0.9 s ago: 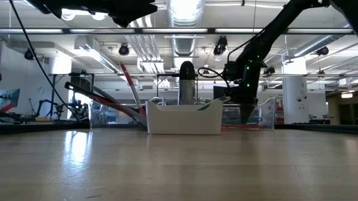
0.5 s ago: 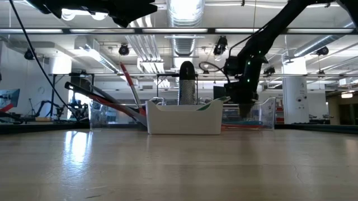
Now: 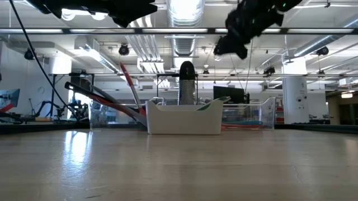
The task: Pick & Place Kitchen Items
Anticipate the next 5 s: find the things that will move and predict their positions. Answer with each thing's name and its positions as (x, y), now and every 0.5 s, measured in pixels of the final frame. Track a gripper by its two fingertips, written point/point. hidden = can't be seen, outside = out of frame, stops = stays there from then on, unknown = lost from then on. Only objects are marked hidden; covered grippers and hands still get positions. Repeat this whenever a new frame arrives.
robot's left gripper: (157, 9)/(155, 0) (157, 9)/(155, 0) (157, 9)/(155, 0) (157, 9)/(155, 0) (157, 9)/(155, 0) (157, 9)/(155, 0) (157, 9)/(155, 0) (128, 12)/outside (94, 22)/(78, 9) (86, 41)/(69, 33) (85, 46)/(68, 39)
robot's right gripper: (218, 58)/(219, 62) outside/(233, 3) outside/(259, 1) (286, 20)/(279, 25) (302, 32)/(294, 36) (301, 38)/(293, 41) stops

